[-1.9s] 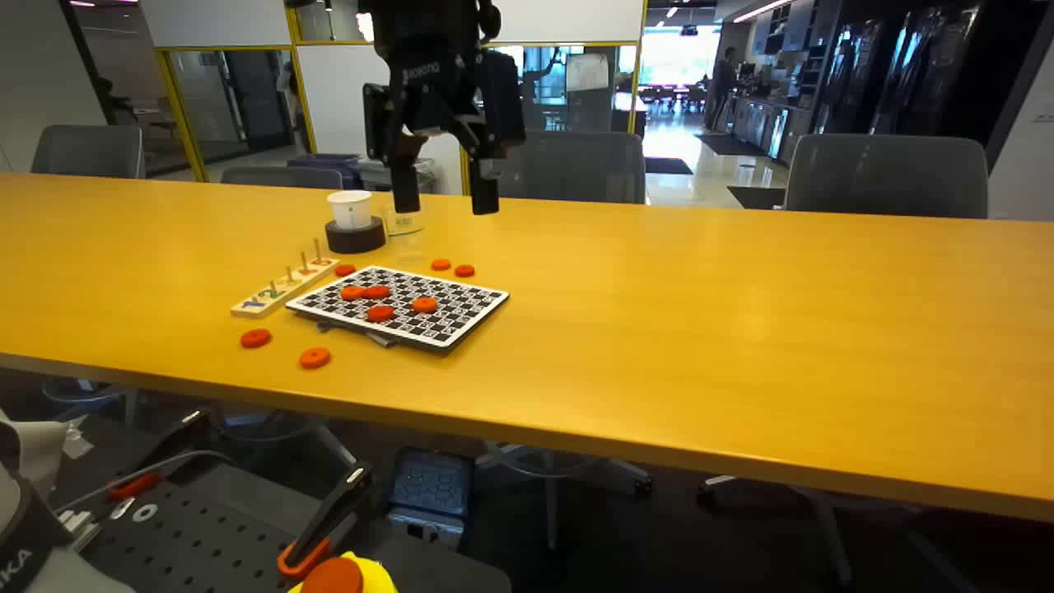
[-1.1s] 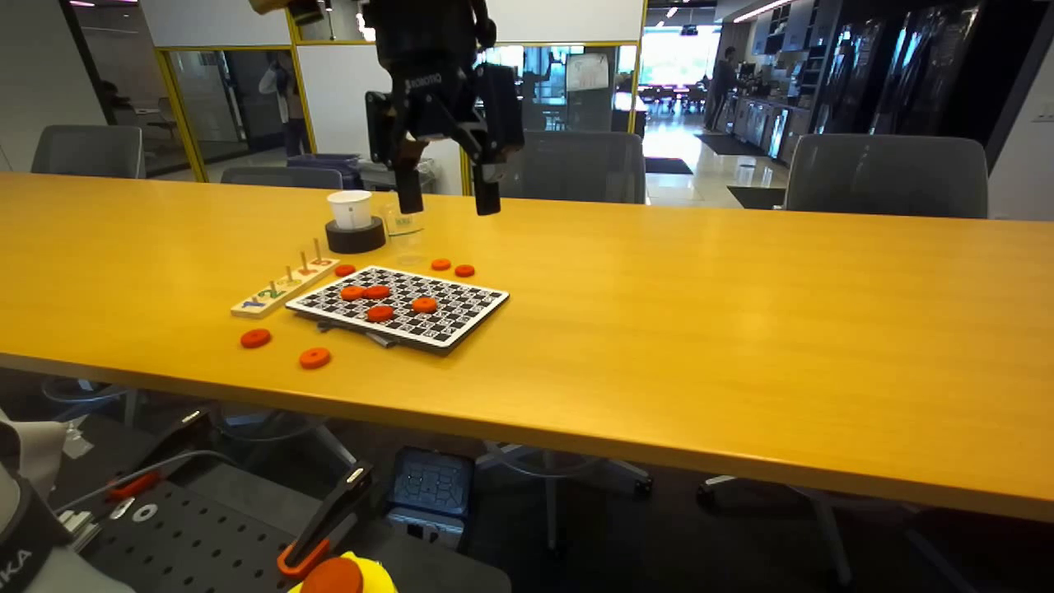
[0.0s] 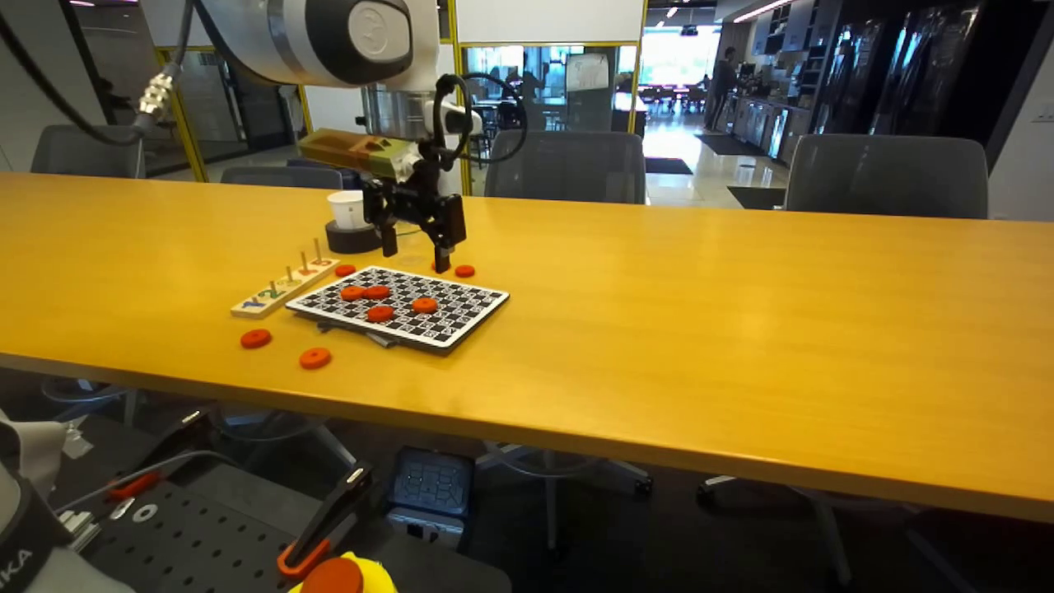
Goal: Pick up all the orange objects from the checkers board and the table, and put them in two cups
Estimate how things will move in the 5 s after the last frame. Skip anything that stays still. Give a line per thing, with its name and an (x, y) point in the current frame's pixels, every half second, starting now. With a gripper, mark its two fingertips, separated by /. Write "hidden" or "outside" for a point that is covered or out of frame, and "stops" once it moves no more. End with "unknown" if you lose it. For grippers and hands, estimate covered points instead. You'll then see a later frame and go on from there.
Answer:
orange checker piece: (425, 305) (425, 305) (425, 305) (425, 305) (425, 305) (425, 305) (428, 305) (430, 254) (419, 208) (414, 197) (410, 198)
gripper: (441, 271)/(392, 257) (451, 290)/(405, 276) (454, 304)/(410, 289) (458, 311)/(414, 295) (456, 311)/(411, 296) (449, 312)/(417, 302) (442, 309)/(422, 303) (446, 261)/(425, 259) (432, 206)/(412, 206) (427, 197)/(408, 197) (424, 198)/(405, 198)

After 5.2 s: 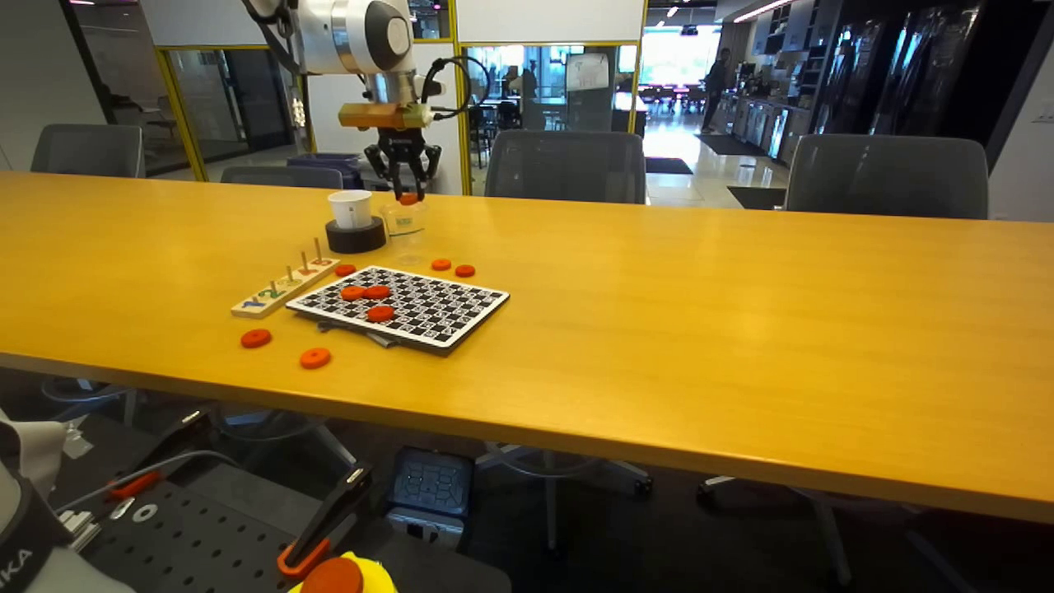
orange checker piece: (408, 199) (412, 237) (413, 257) stops
gripper: (421, 200)/(402, 199) (421, 203)/(394, 202) (432, 195)/(388, 196) (453, 190)/(407, 199) (465, 199)/(423, 215) (452, 217)/(415, 233) (446, 237)/(410, 251) (445, 243)/(410, 256) (451, 249)/(416, 261) (455, 255)/(421, 266) (458, 259)/(424, 269)

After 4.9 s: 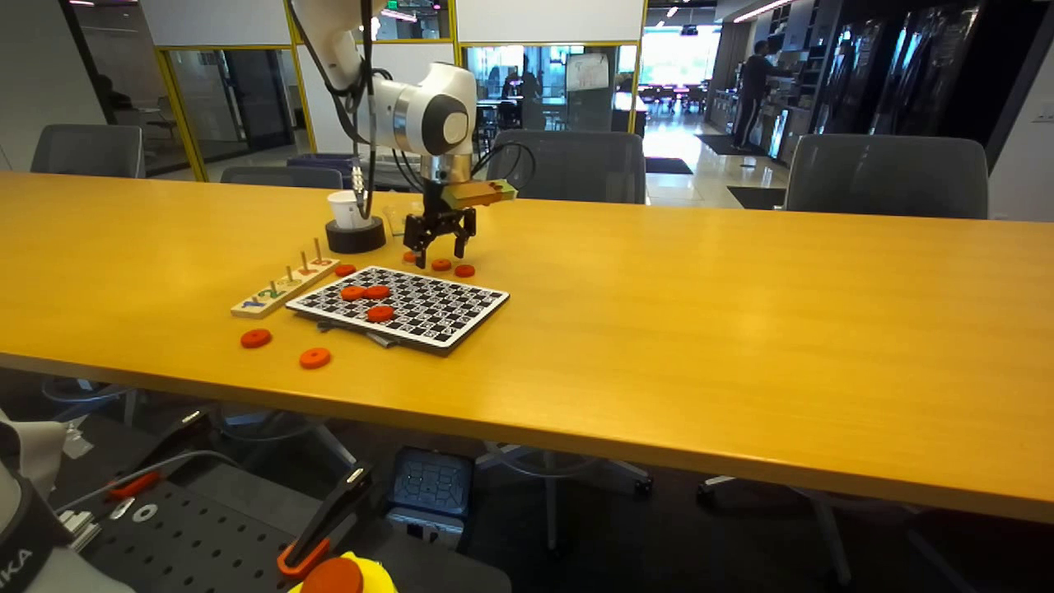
orange checker piece: (441, 264) (443, 264) (448, 257) (452, 233) (437, 201) (411, 193) (404, 200) (411, 244) stops
gripper: (457, 258)/(422, 268) (454, 262)/(434, 268) (454, 263)/(438, 267) (467, 234)/(450, 239) (451, 197)/(433, 203) (415, 191)/(397, 197) (411, 196)/(392, 202) (424, 192)/(389, 203) (442, 185)/(400, 197) (467, 208)/(422, 219) (472, 242)/(428, 251)

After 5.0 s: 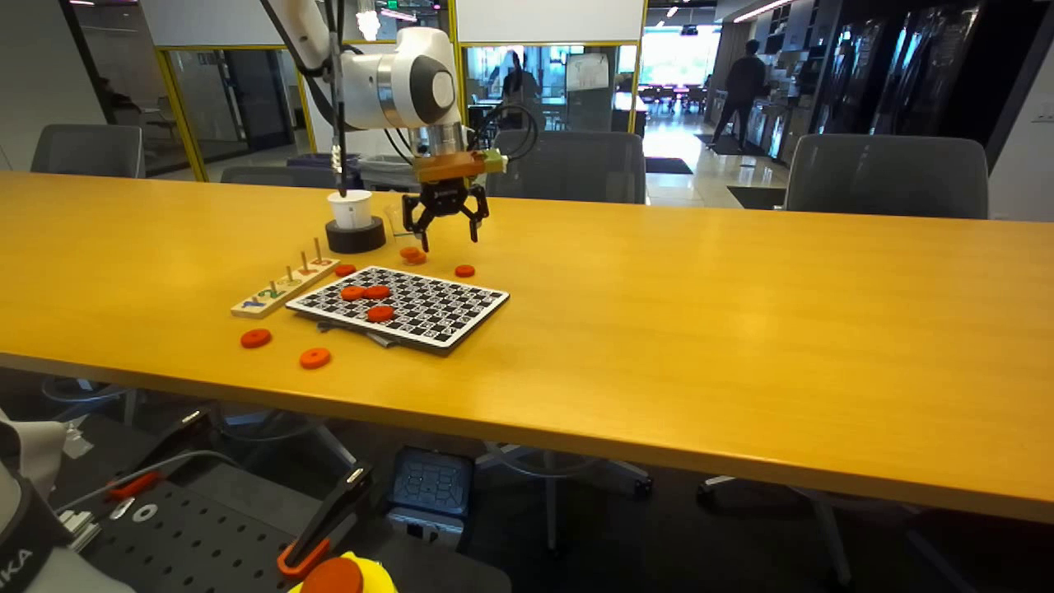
red-orange checker piece: (464, 270) (464, 270) (464, 270) (464, 270) (464, 270) (464, 243) (463, 216) (418, 170) (377, 172) (365, 180) (349, 183)
gripper: (472, 242)/(428, 251) (474, 263)/(430, 271) (482, 263)/(438, 271) (485, 267)/(441, 274) (480, 269)/(453, 274) (478, 268)/(459, 271) (473, 215)/(453, 219) (425, 162)/(406, 169) (383, 171)/(365, 177) (373, 177)/(356, 183) (358, 179)/(341, 184)

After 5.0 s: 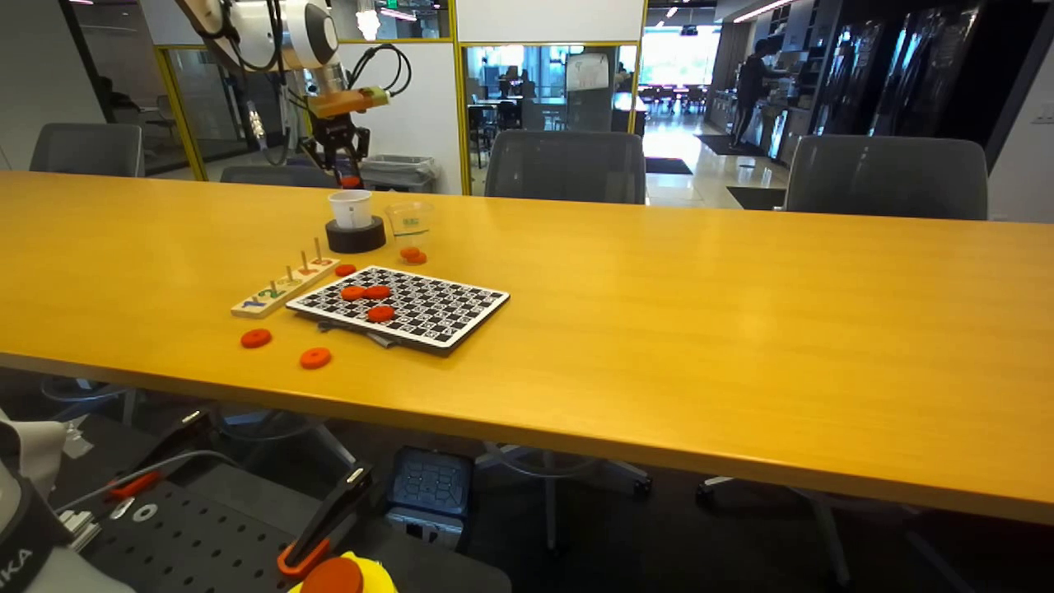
gripper: (358, 179)/(341, 184) (355, 185)/(337, 190) (364, 176)/(326, 185) (370, 155)/(329, 165) (384, 158)/(339, 169) (377, 205)/(336, 222) (364, 226)/(331, 247) (353, 232)/(324, 254) (353, 244)/(325, 265) (359, 248)/(332, 269) (362, 253)/(335, 273)

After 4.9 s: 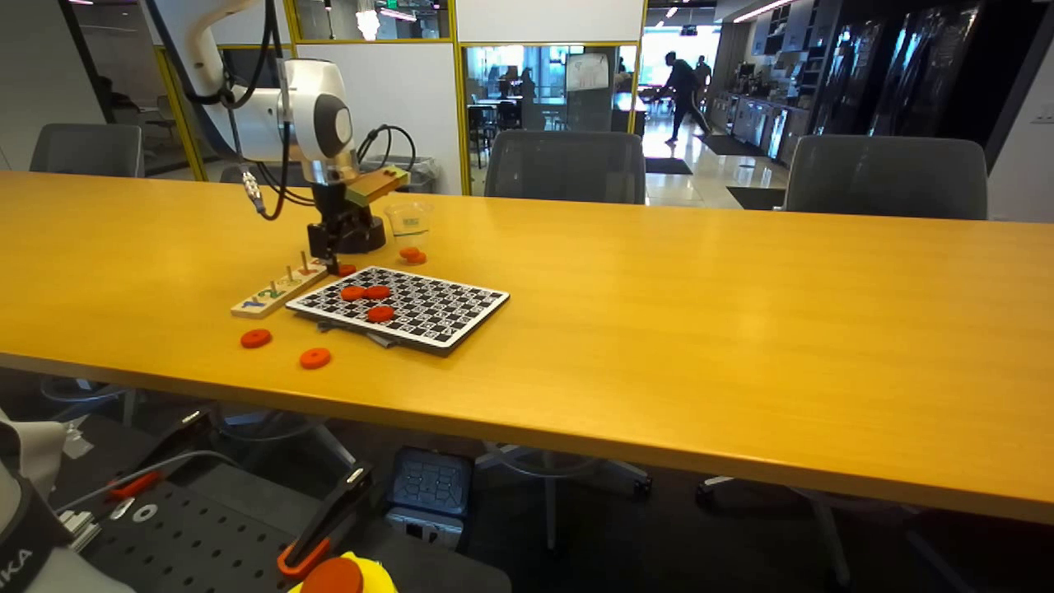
red-orange checker piece: (344, 270) (346, 269) (349, 268) (353, 246) (346, 205) (335, 172) (339, 174) (345, 179) hidden hidden hidden
gripper: (361, 253)/(335, 273) (361, 256)/(337, 274) (357, 265)/(345, 274) (359, 253)/(347, 262) (352, 195)/(340, 204) (341, 167)/(329, 176) (345, 169)/(335, 177) (351, 176)/(342, 183) (353, 178)/(344, 185) (358, 178)/(346, 188) (368, 167)/(345, 182)

